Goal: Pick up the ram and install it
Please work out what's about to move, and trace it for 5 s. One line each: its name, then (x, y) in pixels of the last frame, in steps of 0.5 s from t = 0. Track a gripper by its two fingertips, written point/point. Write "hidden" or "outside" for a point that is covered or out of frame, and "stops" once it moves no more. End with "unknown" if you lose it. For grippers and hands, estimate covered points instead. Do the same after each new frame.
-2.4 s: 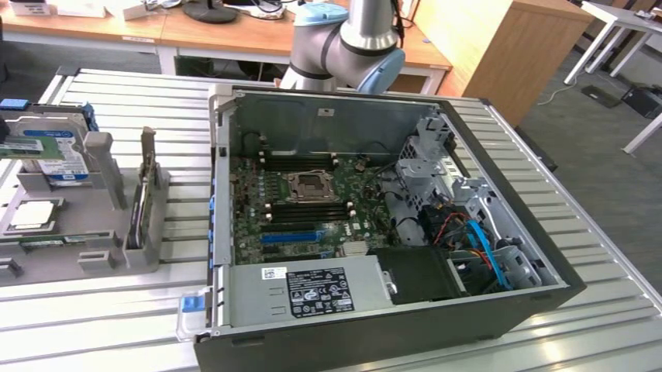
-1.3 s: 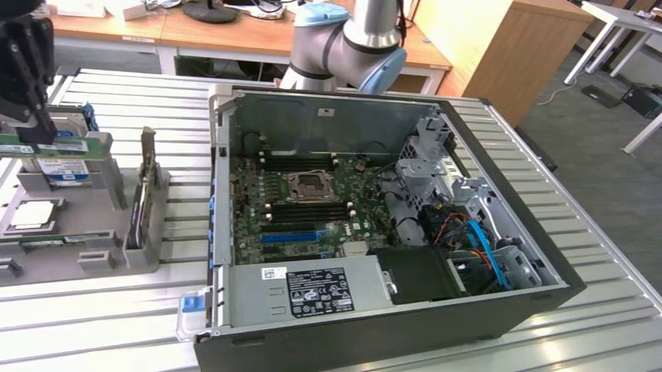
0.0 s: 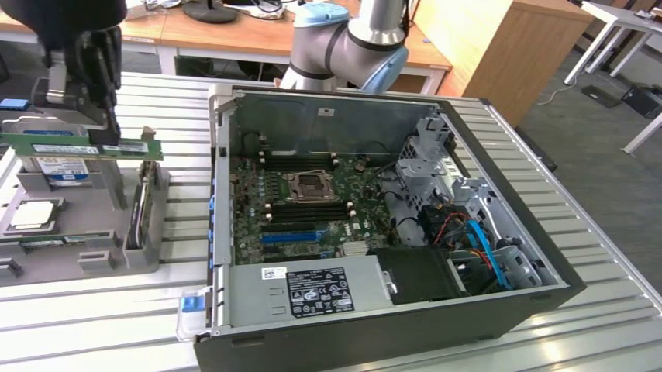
green RAM stick: (83, 147) (104, 147) (126, 148) (146, 149) (164, 149) (186, 149) (208, 150) (230, 150) (251, 151) (273, 152) (293, 152)
black robot gripper: (103, 144)/(107, 138) (124, 144)/(127, 139) (145, 144)/(147, 139) (165, 145)/(167, 140) (183, 146)/(185, 140) (204, 146)/(206, 141) (227, 147)/(228, 142) (249, 148)/(250, 143) (271, 149)/(271, 143) (293, 149)/(293, 144) (313, 150)/(313, 145)

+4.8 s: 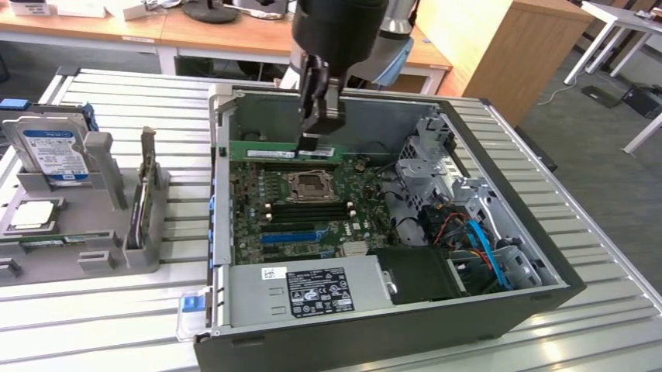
green RAM stick: (286, 152) (304, 153) (322, 153) (336, 154) (336, 152) (335, 147) (332, 137) stops
black robot gripper: (306, 150)/(306, 145) (324, 150)/(324, 145) (342, 151)/(341, 145) (356, 151)/(355, 145) (356, 149)/(355, 144) (355, 144)/(353, 139) (351, 135)/(350, 131) (350, 133)/(349, 129) stops

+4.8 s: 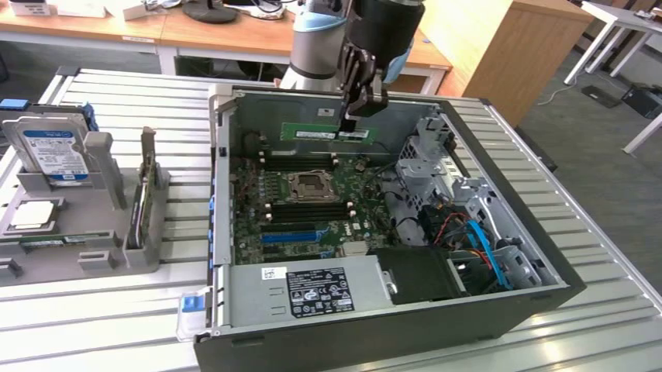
green RAM stick: (328, 133) (327, 137) (327, 140) (326, 143) (326, 146) (326, 146) (325, 146) (324, 149) (322, 153) (321, 157) (320, 161)
black robot gripper: (346, 131)/(345, 127) (345, 135)/(344, 131) (344, 138)/(343, 134) (343, 142)/(342, 138) (342, 145)/(341, 141) (342, 145)/(341, 141) (342, 145)/(341, 141) (340, 148)/(339, 143) (339, 152)/(338, 148) (337, 156)/(336, 152) (336, 160)/(335, 156)

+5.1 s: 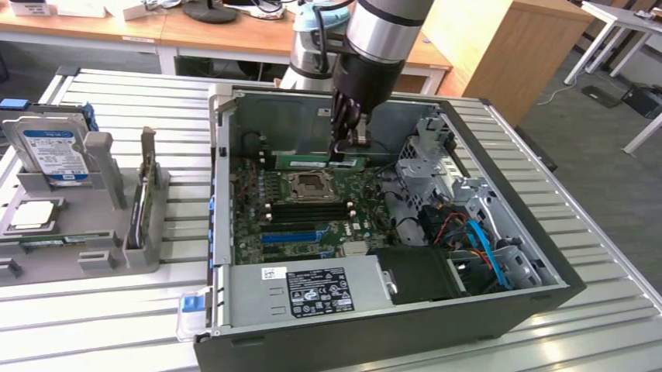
green RAM stick: (320, 162) (320, 163) (320, 164) (320, 164) (319, 167) (318, 170) (317, 173) (317, 175) stops
black robot gripper: (336, 161)/(335, 157) (335, 162)/(334, 158) (335, 163)/(334, 158) (335, 163)/(334, 159) (334, 166)/(333, 162) (333, 169)/(332, 165) (333, 172)/(332, 168) (332, 174)/(331, 170) stops

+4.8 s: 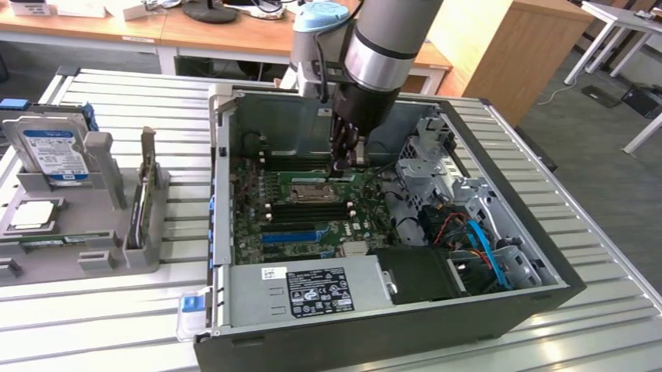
green RAM stick: (321, 178) (321, 180) (321, 182) (321, 185) (320, 188) (320, 189) stops
black robot gripper: (336, 177)/(335, 173) (337, 179)/(336, 175) (337, 181)/(336, 177) (336, 184)/(335, 180) (336, 187)/(334, 182) (335, 188)/(334, 184) stops

